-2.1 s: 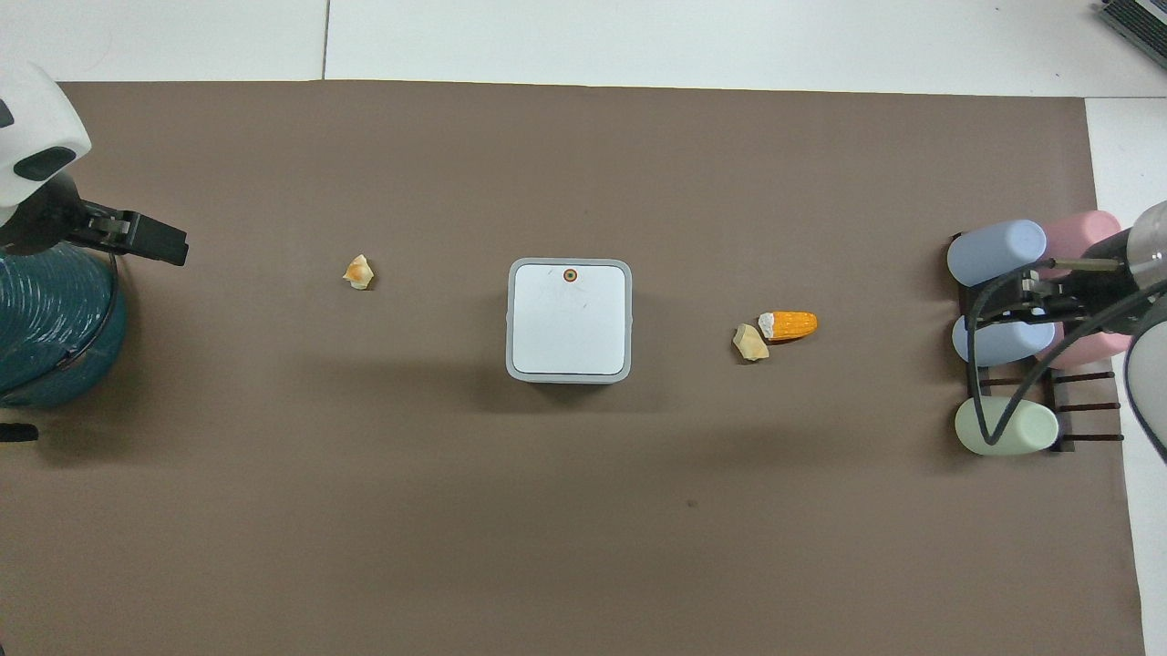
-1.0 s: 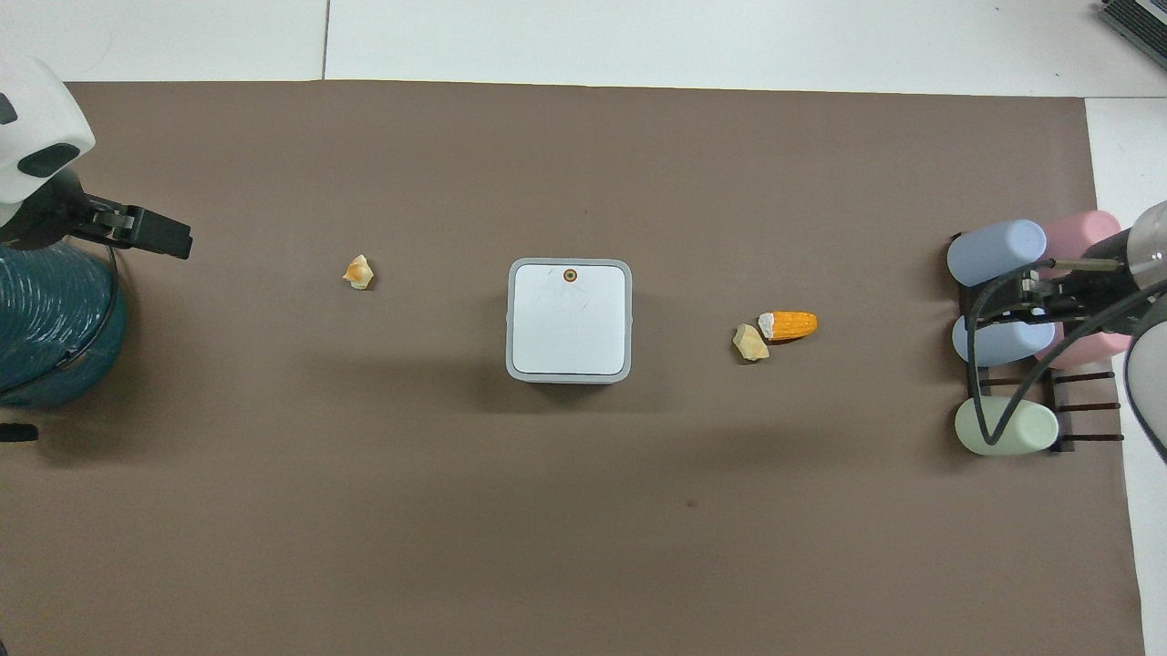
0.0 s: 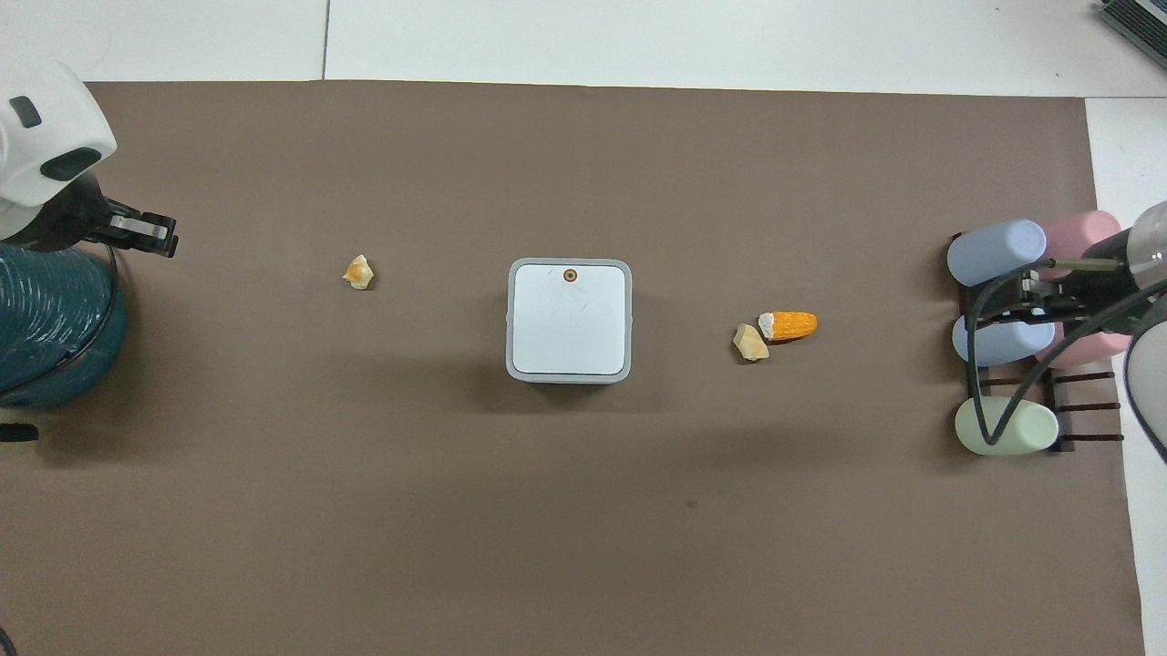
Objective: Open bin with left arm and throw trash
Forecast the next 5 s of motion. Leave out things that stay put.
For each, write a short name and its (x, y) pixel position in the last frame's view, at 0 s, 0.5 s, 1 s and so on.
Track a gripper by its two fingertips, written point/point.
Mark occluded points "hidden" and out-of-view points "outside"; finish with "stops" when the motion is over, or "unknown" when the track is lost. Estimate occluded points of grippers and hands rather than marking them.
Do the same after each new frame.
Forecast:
robot's left gripper: (168, 243)/(145, 238) (183, 243)/(182, 243) (285, 258)/(283, 258) (429, 272)/(428, 272) (496, 274)/(495, 274) (566, 305)/(565, 305) (579, 311)/(578, 311) (583, 304)/(582, 304) (582, 289)/(581, 289) (583, 288)/(582, 288) (518, 277)/(517, 277)

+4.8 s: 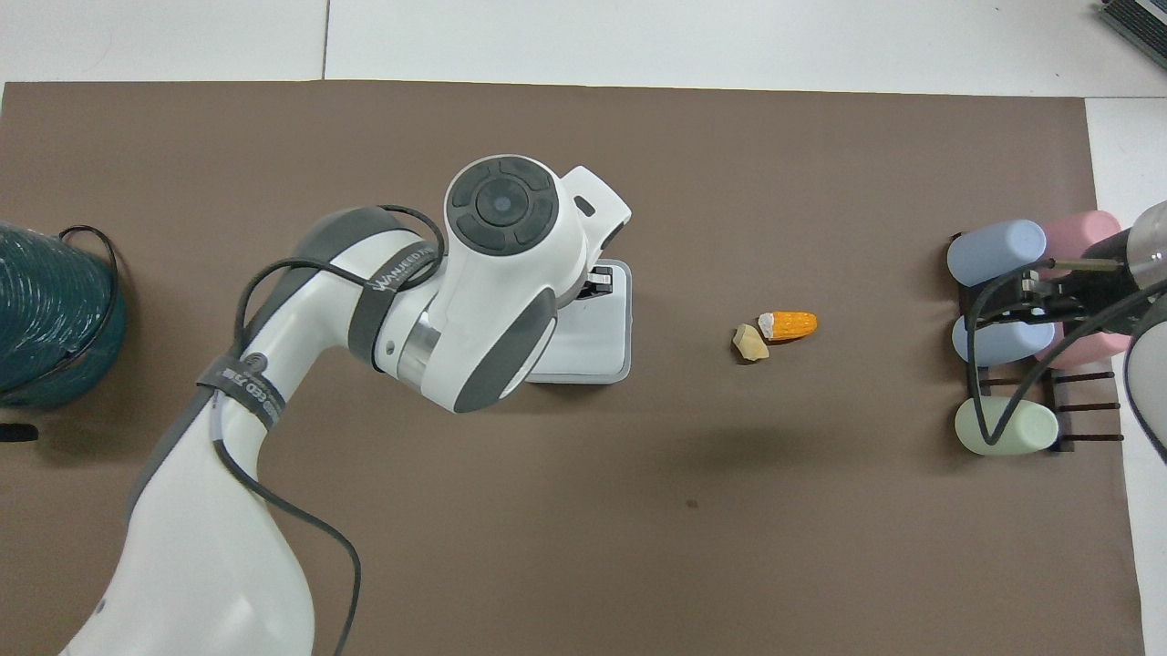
robot's left gripper: (558, 290)/(557, 290) (455, 264)/(454, 264) (331, 239)/(330, 239) (235, 220)/(208, 219) (258, 215)/(169, 210) (261, 214)/(172, 208) (266, 215)/(177, 209) stops
robot's right gripper: (1065, 328)/(972, 320) (1065, 328)/(972, 320) (1065, 328)/(972, 320) (1065, 328)/(972, 320) (1065, 328)/(972, 320) (1062, 324)/(969, 317) (963, 311)/(881, 305) (843, 330)/(774, 319) (786, 353)/(724, 341) (762, 352)/(739, 348) (754, 316)/(749, 315)

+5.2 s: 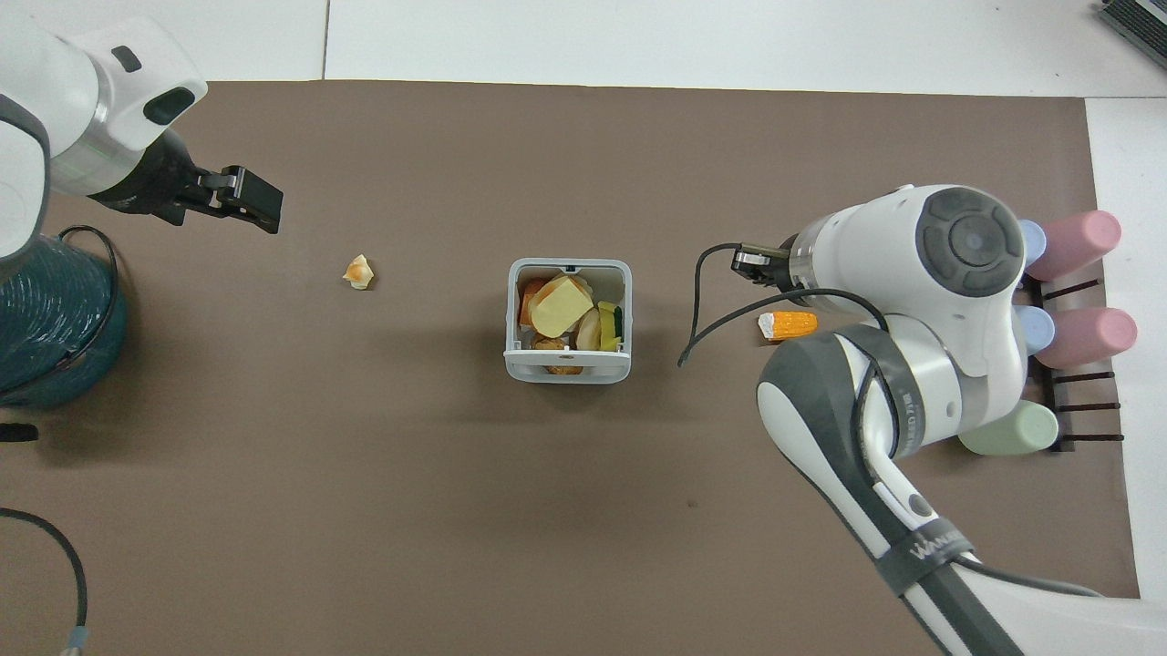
orange and white scrap: (788, 324) (788, 324) hidden (788, 324) hidden (788, 324) (788, 324) (788, 324) (787, 323) (781, 308) (746, 275)
robot's right gripper: (764, 280)/(759, 279) (708, 248)/(704, 246) (598, 273)/(595, 270) (580, 304)/(566, 295) (636, 305)/(584, 268) (783, 281)/(717, 249) (822, 303)/(756, 281) (817, 326)/(756, 306) (815, 334)/(758, 314) (805, 317)/(761, 300) (771, 275)/(725, 254)

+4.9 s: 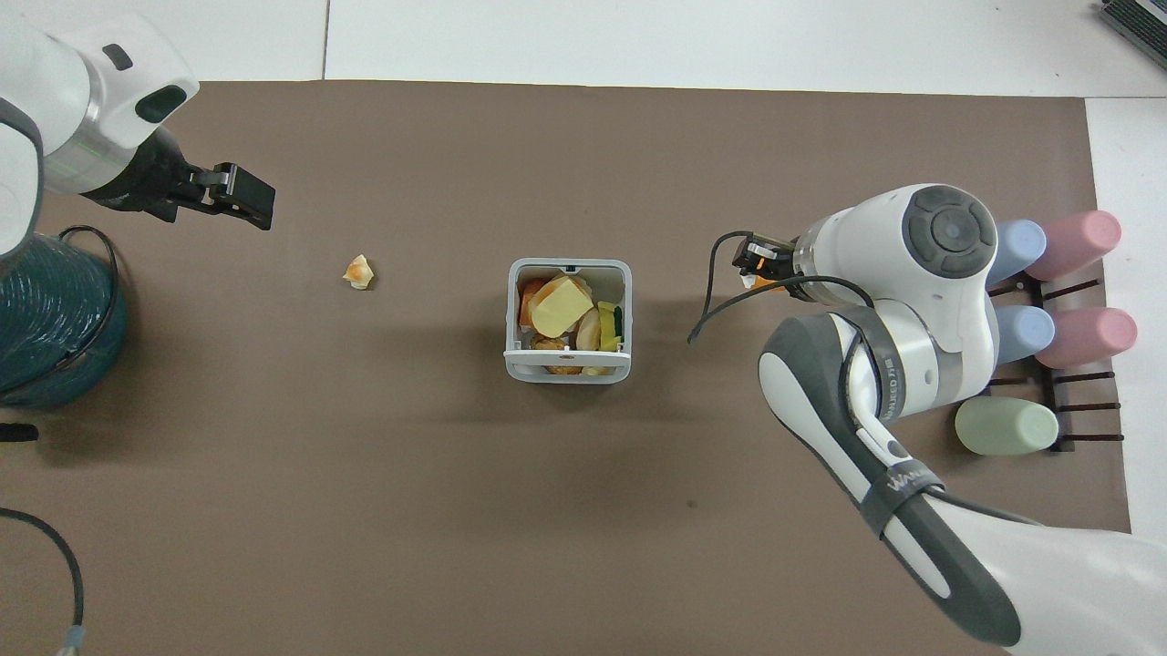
orange and white scrap: (770, 279) (676, 263) (599, 276) (560, 314) (574, 339) stops
robot's left gripper: (261, 216)/(172, 210) (261, 216)/(172, 210) (262, 216)/(173, 210) (297, 223)/(217, 217) (339, 249)/(277, 245) (381, 281)/(342, 278) (376, 273)/(349, 271) (362, 270)/(359, 270) (360, 252)/(358, 252) (474, 286)/(472, 286) (562, 330)/(553, 331)
robot's right gripper: (788, 285)/(743, 265) (703, 271)/(657, 246) (625, 287)/(583, 254) (585, 321)/(544, 286) (597, 326)/(542, 279) (685, 282)/(624, 238) (872, 306)/(795, 275) (1019, 298)/(928, 283) (1076, 291)/(980, 279) (1057, 316)/(962, 306) (1057, 338)/(961, 328)

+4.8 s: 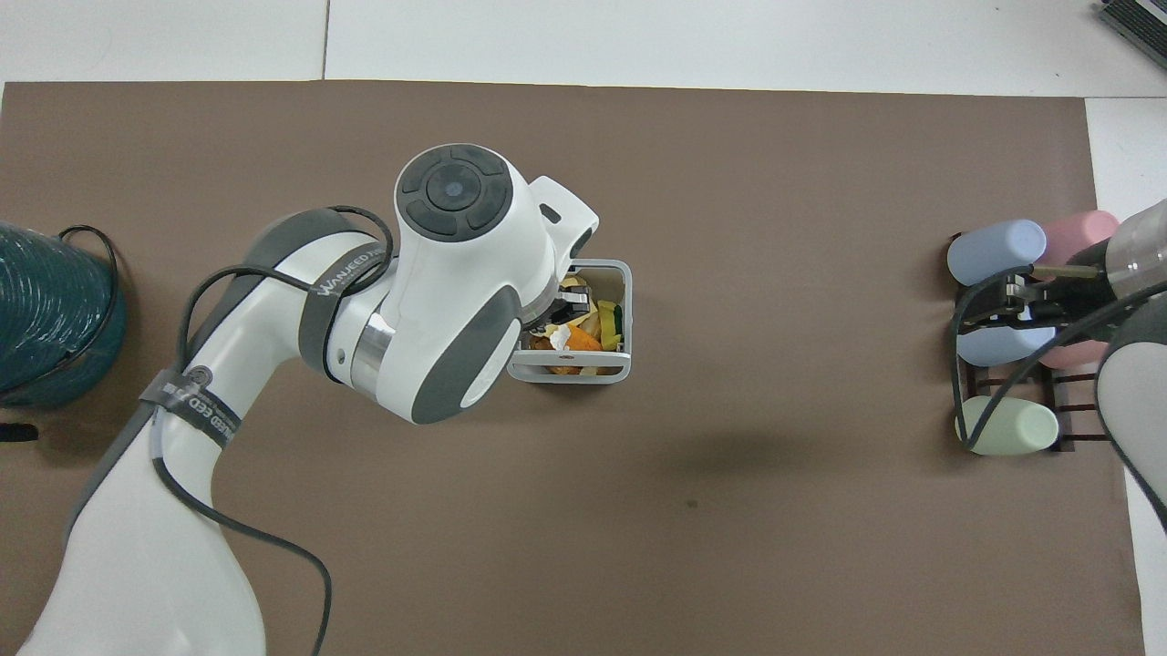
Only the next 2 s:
robot's left gripper: (541, 321)/(538, 321) (574, 321)/(529, 326) (550, 306)/(480, 316) (426, 249)/(361, 263) (332, 221)/(251, 232)

